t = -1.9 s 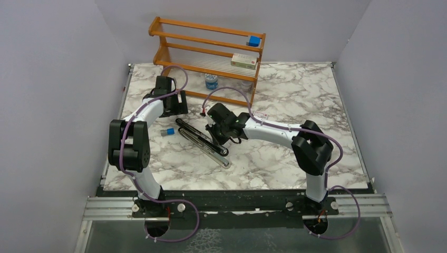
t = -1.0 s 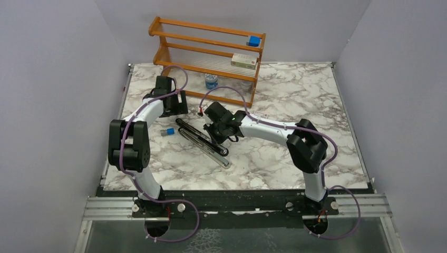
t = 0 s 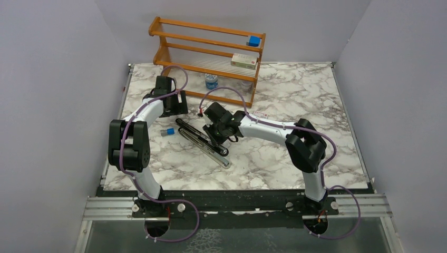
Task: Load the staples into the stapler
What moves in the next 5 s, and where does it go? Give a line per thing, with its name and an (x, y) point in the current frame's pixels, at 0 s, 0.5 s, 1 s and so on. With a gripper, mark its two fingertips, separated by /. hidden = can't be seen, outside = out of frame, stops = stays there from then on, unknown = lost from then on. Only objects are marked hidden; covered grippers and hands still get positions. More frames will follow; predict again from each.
robot's right gripper: (213, 144)/(216, 142) (212, 143)/(214, 140) (210, 144)/(213, 141) (212, 145)/(216, 141) (214, 143)/(218, 138) (215, 141)/(219, 135) (214, 141)/(218, 133) (214, 143)/(217, 134) stops

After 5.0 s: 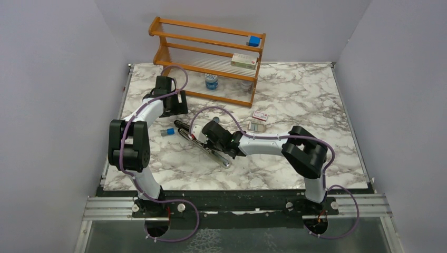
robot's right gripper: (215, 141)/(217, 137) (215, 141)/(216, 137) (214, 141)/(216, 137) (214, 141)/(216, 136) (214, 139)/(216, 136) (214, 137)/(216, 134) (226, 126)/(228, 125) (227, 130)/(228, 129) stops

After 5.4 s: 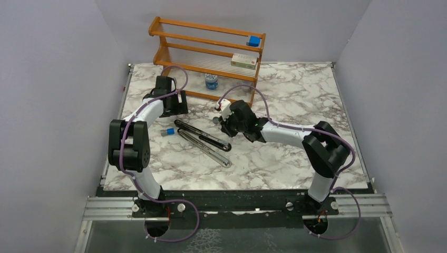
robot's right gripper: (222, 130)/(223, 128) (218, 133)/(219, 131) (217, 137)/(218, 136) (217, 139)/(217, 137) stops

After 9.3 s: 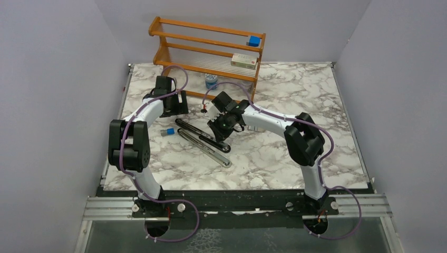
robot's left gripper: (171, 115)/(187, 112) (171, 115)/(187, 112) (171, 115)/(187, 112) (171, 115)/(187, 112) (171, 115)/(187, 112) (171, 115)/(187, 112) (171, 115)/(187, 112) (171, 115)/(187, 112) (171, 115)/(187, 112) (171, 115)/(187, 112) (180, 111)/(196, 109)

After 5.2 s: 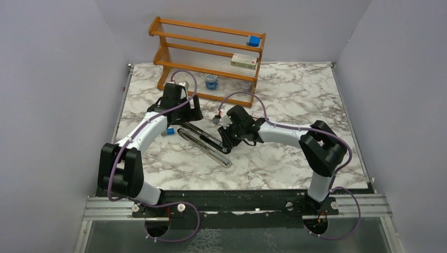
robot's left gripper: (186, 119)/(203, 117) (197, 134)/(213, 132) (205, 141)/(221, 140) (205, 142)/(220, 142) (206, 140)/(221, 139) (208, 137)/(223, 136) (207, 140)/(221, 139) (207, 141)/(221, 140) stops

